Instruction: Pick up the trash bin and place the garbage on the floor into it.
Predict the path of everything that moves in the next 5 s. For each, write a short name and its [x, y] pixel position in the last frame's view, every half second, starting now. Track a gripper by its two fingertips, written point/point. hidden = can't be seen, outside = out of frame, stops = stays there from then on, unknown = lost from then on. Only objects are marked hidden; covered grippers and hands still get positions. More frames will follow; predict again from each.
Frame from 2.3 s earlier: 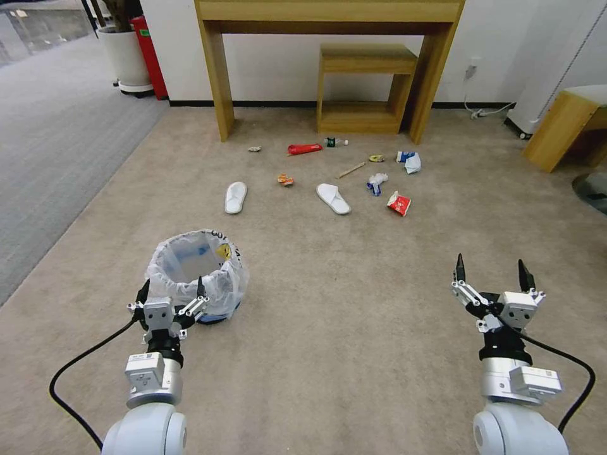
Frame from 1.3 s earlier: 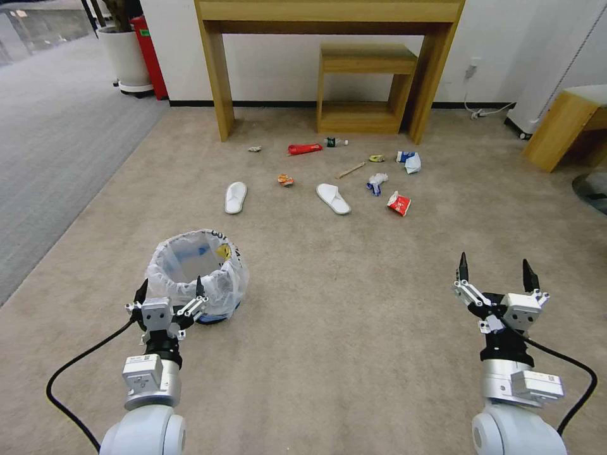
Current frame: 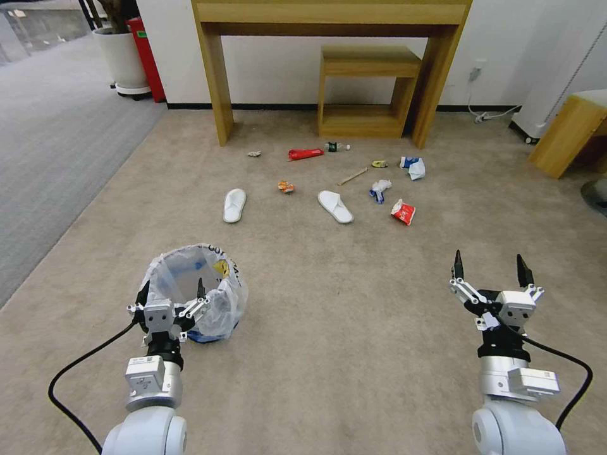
trash bin with white liner: [194, 292] [191, 302] [185, 318] [179, 336] [174, 351] [174, 353] [182, 353] [224, 353] [232, 353] stops
white slipper: [234, 206] [232, 210] [231, 217] [230, 224] [229, 230] [229, 231] [233, 231] [253, 231] stops

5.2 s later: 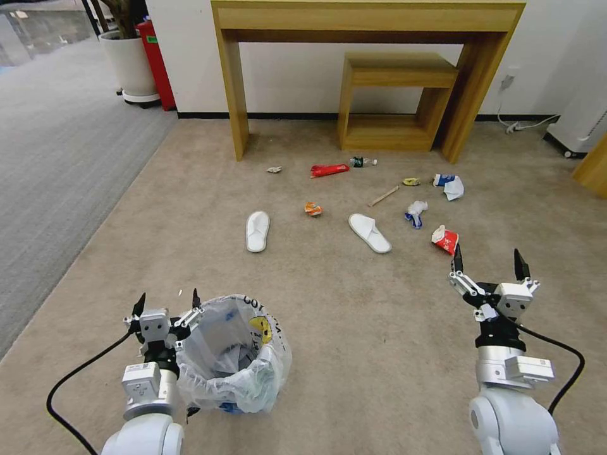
robot's left gripper: [147, 298]/[197, 292] [147, 338]/[194, 327] [146, 351]/[190, 343] [147, 362]/[190, 353] [152, 359]/[193, 351] [153, 353]/[193, 345] [160, 352]/[199, 345] [166, 352]/[203, 346] [177, 352]/[199, 348] [188, 352]/[190, 352] [185, 353]/[186, 353]
robot's right gripper: [516, 253]/[458, 247] [513, 254]/[456, 250] [508, 258]/[453, 254] [506, 262]/[451, 257] [507, 263]/[453, 258] [505, 261]/[450, 256] [510, 261]/[454, 256] [512, 264]/[456, 258] stops

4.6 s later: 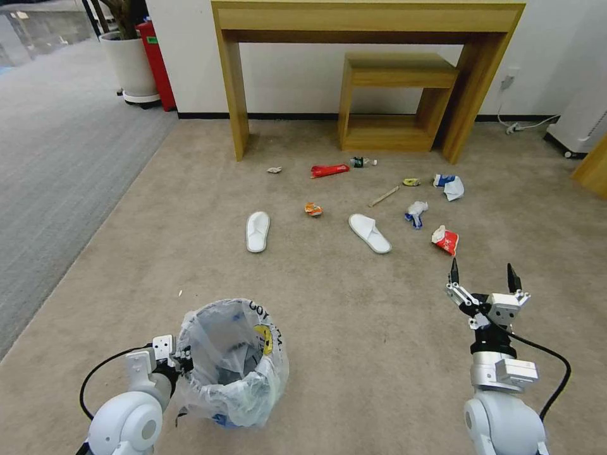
trash bin with white liner: [231, 361] [229, 359] [220, 351] [215, 338] [213, 340] stops
white slipper: [257, 231] [257, 231] [257, 231] [257, 231] [257, 231] [257, 231] [257, 235] [256, 239] [256, 245] [255, 252] [256, 254]
robot's left gripper: [188, 353]/[189, 352] [184, 352]/[185, 352] [176, 335]/[177, 335] [162, 320]/[162, 320] [159, 323]/[159, 323] stops

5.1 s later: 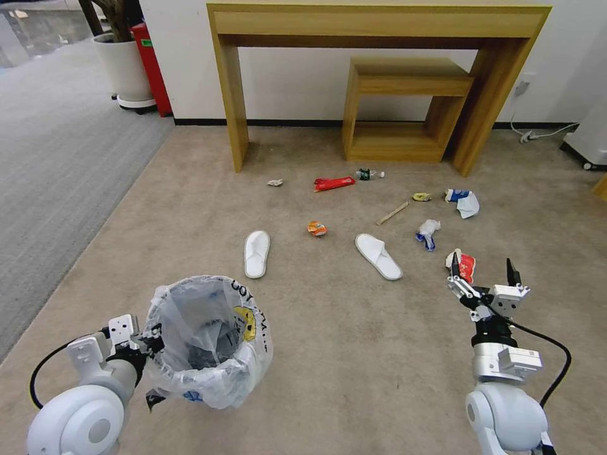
white slipper: [256, 254] [277, 254] [297, 254] [309, 257] [309, 275] [311, 308] [312, 326] [312, 329] [312, 329] [312, 329] [312, 338]
robot's right gripper: [508, 262]/[455, 255] [507, 263]/[454, 257] [506, 262]/[453, 256] [509, 261]/[455, 255] [508, 261]/[455, 255] [505, 261]/[453, 256] [503, 261]/[451, 256] [502, 261]/[451, 256] [492, 260]/[443, 255] [486, 259]/[438, 254] [477, 260]/[431, 254]

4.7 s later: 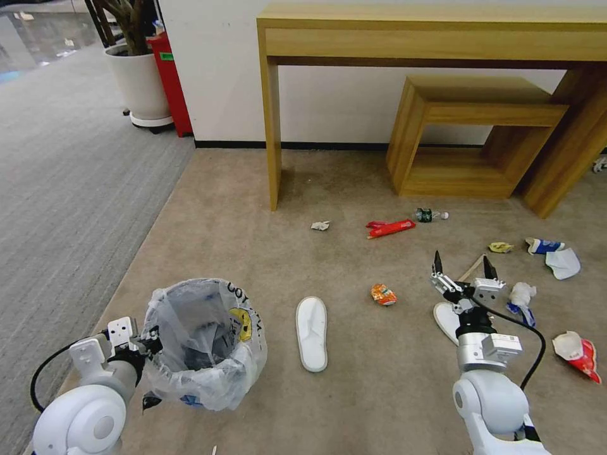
white slipper: [312, 334] [312, 340] [312, 340] [312, 340] [312, 340] [312, 340] [312, 340] [312, 340] [311, 320] [308, 287] [302, 243]
robot's right gripper: [485, 259]/[437, 254] [468, 261]/[423, 255] [414, 315]/[376, 309] [365, 328]/[331, 329] [336, 326]/[305, 330] [333, 320]/[303, 326] [332, 325]/[302, 331] [320, 325]/[303, 329] [315, 329]/[315, 329] [309, 308]/[309, 308] [308, 233]/[307, 233]

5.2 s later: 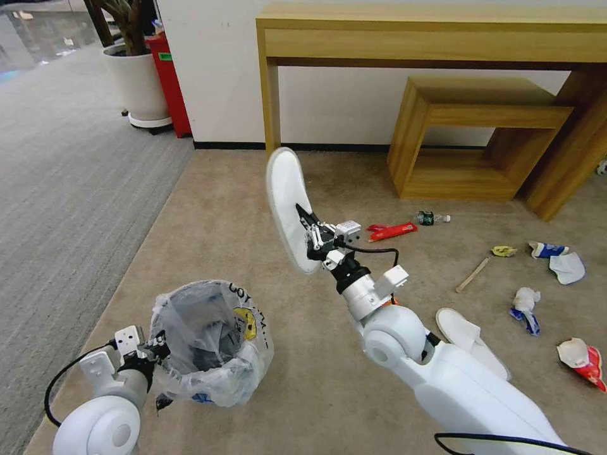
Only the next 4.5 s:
trash bin with white liner: [211, 343] [214, 345] [214, 348] [208, 348] [205, 346] [203, 346] [203, 348] [203, 353] [202, 366] [199, 369]
white slipper: [292, 210] [238, 214] [172, 274] [147, 305] [144, 320] [158, 334] [179, 355] [188, 367] [186, 378] [182, 380]
robot's left gripper: [162, 335]/[163, 335] [166, 335]/[166, 335] [165, 337]/[165, 336] [161, 338]/[161, 338] [159, 336]/[159, 336] [158, 335]/[158, 334] [154, 338]/[155, 338] [154, 342]/[155, 342] [154, 353]/[154, 353] [150, 351]/[150, 351]
robot's right gripper: [304, 219]/[304, 219] [268, 203]/[268, 203] [213, 258]/[212, 258] [157, 309]/[157, 309] [155, 319]/[155, 319] [171, 304]/[157, 325] [228, 230]/[191, 257] [381, 187]/[340, 194] [452, 227]/[408, 227] [462, 233]/[416, 234]

